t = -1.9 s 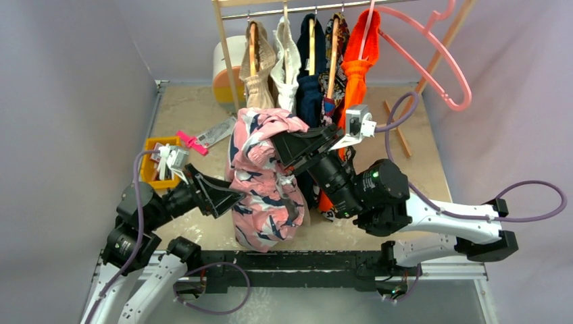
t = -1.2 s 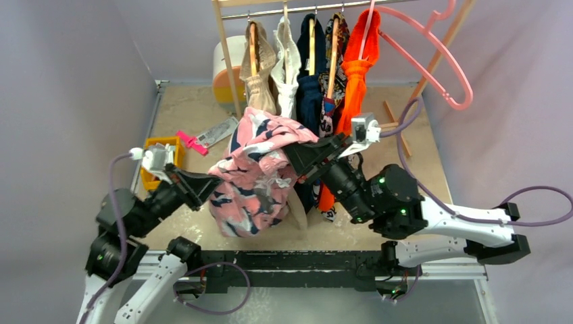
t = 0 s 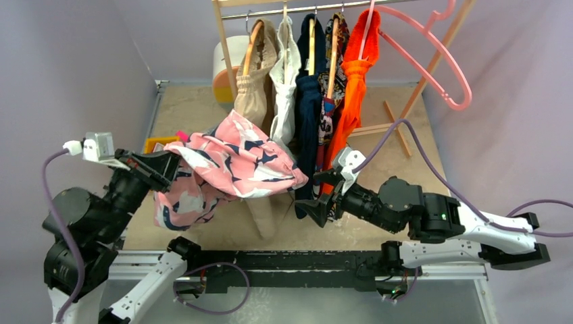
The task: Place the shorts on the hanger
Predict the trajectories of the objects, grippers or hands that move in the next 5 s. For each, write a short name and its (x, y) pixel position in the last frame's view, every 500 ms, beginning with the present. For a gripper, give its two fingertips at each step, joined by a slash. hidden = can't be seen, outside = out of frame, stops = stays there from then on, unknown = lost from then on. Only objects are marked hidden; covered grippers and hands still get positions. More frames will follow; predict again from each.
pink patterned shorts: (227, 170) (241, 179) (254, 189) (270, 185) (269, 184) (260, 183) (256, 183) (248, 186) (262, 195) (262, 200) (262, 203)
robot's left gripper: (182, 145)/(182, 145) (91, 195)/(91, 195) (95, 179)/(95, 179) (244, 142)/(244, 142) (234, 149)/(234, 149) (224, 145)/(224, 145) (223, 145)/(223, 145) (214, 148)/(214, 148) (231, 166)/(231, 166) (221, 182)/(234, 179) (212, 188)/(227, 185)
robot's right gripper: (297, 202)/(313, 177) (324, 204)/(330, 169) (288, 213)/(294, 177) (291, 207)/(302, 176) (261, 221)/(273, 199) (252, 228)/(266, 208) (254, 224)/(264, 218) (288, 180)/(288, 180) (303, 173)/(303, 173) (299, 178)/(299, 178) (292, 179)/(292, 179)

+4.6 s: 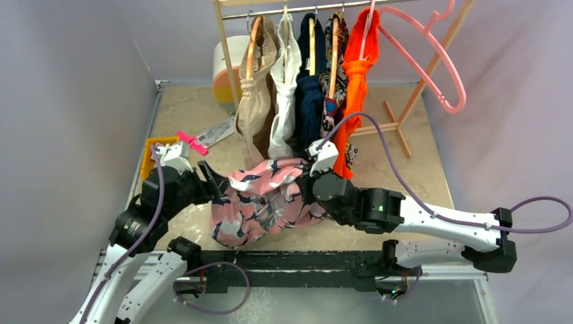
pink patterned shorts: (262, 201) (262, 203) (262, 203) (262, 203) (263, 203) (264, 204) (266, 205) (260, 192) (277, 208) (285, 215) (286, 216)
robot's left gripper: (215, 183)/(230, 179) (213, 192)/(228, 189) (223, 193)/(238, 191) (238, 187)/(254, 188) (236, 204)/(250, 206) (240, 220)/(257, 222) (251, 220)/(252, 220) (225, 183)/(225, 183) (224, 178)/(224, 178) (263, 192)/(263, 192) (256, 189)/(256, 189)
robot's right gripper: (297, 178)/(297, 178) (292, 179)/(292, 179) (289, 177)/(289, 177) (289, 174)/(289, 174) (291, 175)/(291, 175) (292, 176)/(292, 176) (291, 177)/(291, 177) (298, 182)/(298, 182) (323, 185)/(323, 185) (311, 180)/(311, 180) (318, 184)/(330, 178)

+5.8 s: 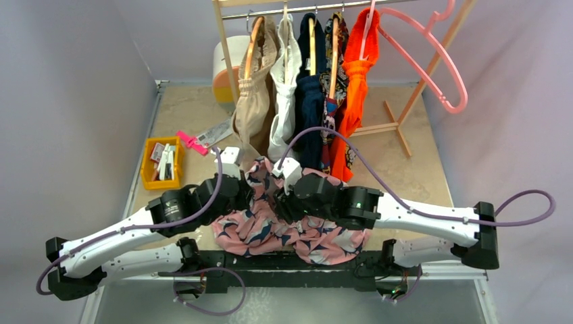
robot's left gripper: (254, 189)/(254, 189) (253, 191)/(253, 191) (253, 192)/(253, 192) (254, 192)/(254, 192) (253, 193)/(253, 193) (243, 177)/(243, 177) (253, 190)/(253, 190) (260, 197)/(260, 197) (275, 195)/(275, 195) stops
robot's right gripper: (277, 209)/(284, 201) (291, 203)/(308, 194) (306, 197)/(317, 193) (291, 192)/(308, 182) (295, 200)/(313, 186) (291, 187)/(291, 187) (292, 185)/(292, 185) (310, 180)/(312, 180) (311, 179)/(322, 174) (290, 198)/(300, 191) (294, 206)/(309, 198)

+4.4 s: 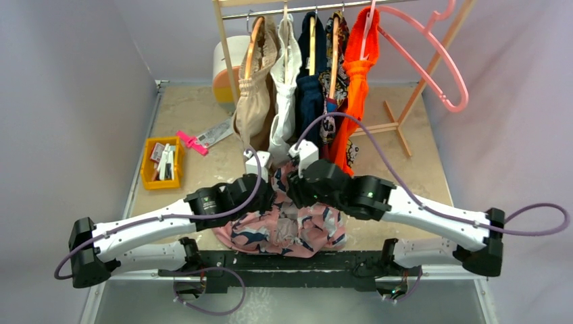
robot's left gripper: (276, 194)/(276, 194) (272, 193)/(272, 193) (269, 193)/(269, 193) (268, 193)/(268, 193) (259, 194)/(269, 195) (243, 199)/(262, 204) (257, 210)/(276, 219) (253, 211)/(276, 217) (258, 211)/(261, 211) (245, 187)/(245, 187) (239, 180)/(239, 180)
robot's right gripper: (290, 193)/(300, 186) (293, 203)/(307, 196) (302, 204)/(317, 197) (316, 201)/(317, 200) (306, 190)/(306, 190) (305, 195)/(305, 195) (304, 194)/(304, 194) (304, 192)/(304, 192) (306, 192)/(306, 192) (312, 186)/(312, 186) (312, 189)/(312, 189)

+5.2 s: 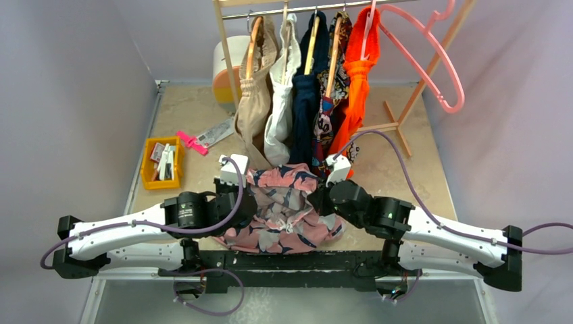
pink patterned shorts: (279, 210) (279, 212) (279, 212) (279, 213) (279, 210) (280, 190) (279, 175) (266, 182) (272, 174) (276, 203) (271, 216)
robot's left gripper: (244, 188)/(244, 188) (246, 187)/(246, 187) (247, 186)/(247, 186) (247, 186)/(247, 186) (247, 186)/(247, 186) (241, 176)/(241, 176) (191, 127)/(191, 127) (207, 129)/(207, 129) (206, 134)/(206, 134) (246, 165)/(246, 165) (234, 177)/(234, 177)
robot's right gripper: (309, 197)/(311, 196) (299, 192)/(313, 187) (304, 197)/(320, 190) (301, 204)/(322, 192) (308, 205)/(320, 197) (313, 186)/(313, 186) (346, 119)/(346, 119) (307, 135)/(307, 135) (329, 135)/(329, 135) (314, 166)/(314, 166) (312, 199)/(312, 199)

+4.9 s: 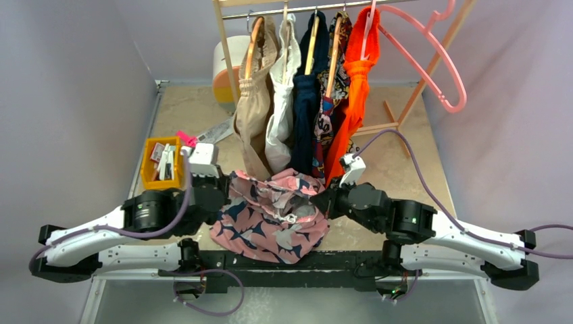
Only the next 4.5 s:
robot's left gripper: (232, 176)/(232, 176) (248, 179)/(248, 179) (239, 167)/(239, 167) (240, 164)/(240, 164) (240, 164)/(240, 164) (241, 163)/(241, 163) (257, 169)/(257, 169) (256, 183)/(265, 185) (250, 192)/(263, 194) (244, 193)/(260, 196)
robot's right gripper: (312, 198)/(312, 198) (304, 203)/(317, 199) (295, 209)/(314, 199) (292, 212)/(309, 200) (292, 214)/(307, 204) (307, 193)/(307, 193) stops

